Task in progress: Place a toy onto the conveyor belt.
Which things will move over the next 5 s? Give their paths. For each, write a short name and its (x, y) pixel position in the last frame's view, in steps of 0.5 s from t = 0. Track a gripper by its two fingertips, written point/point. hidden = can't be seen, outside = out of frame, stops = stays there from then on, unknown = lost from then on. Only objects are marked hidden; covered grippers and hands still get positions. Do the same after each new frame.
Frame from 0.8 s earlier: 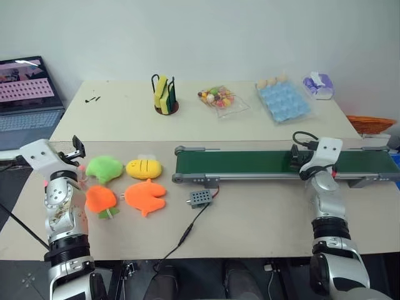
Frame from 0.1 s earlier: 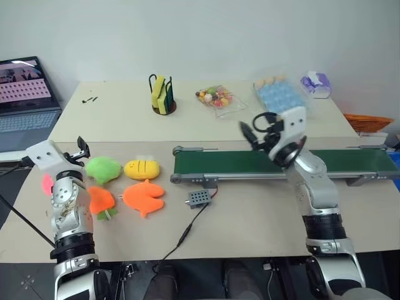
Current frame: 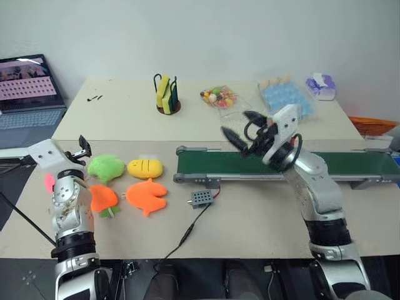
pink plush bear toy: (64, 176) (65, 176) (70, 173) (74, 173) (75, 173) (72, 172) (65, 136) (164, 135) (195, 153) (213, 157) (235, 157)
left gripper: (53, 142)/(81, 135) (62, 164)/(84, 143) (63, 177)/(67, 177) (64, 177)/(61, 185) (67, 169)/(65, 180) (68, 171)/(67, 178) (66, 142)/(67, 146) (161, 135)/(159, 140) (191, 151)/(186, 156) (167, 141)/(172, 146) (136, 125)/(154, 129)
right gripper: (221, 127)/(244, 112) (207, 191)/(212, 160) (205, 191)/(211, 163) (205, 197)/(213, 172) (204, 203)/(212, 179) (202, 204)/(211, 182) (203, 205)/(212, 184) (207, 202)/(217, 181) (204, 201)/(216, 177) stops

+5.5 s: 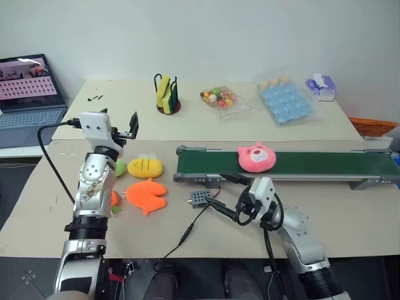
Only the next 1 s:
pink plush bear toy: (257, 157) (289, 157) (322, 157)
left gripper: (106, 109)/(136, 112) (169, 142)/(187, 160) (179, 150)/(191, 172)

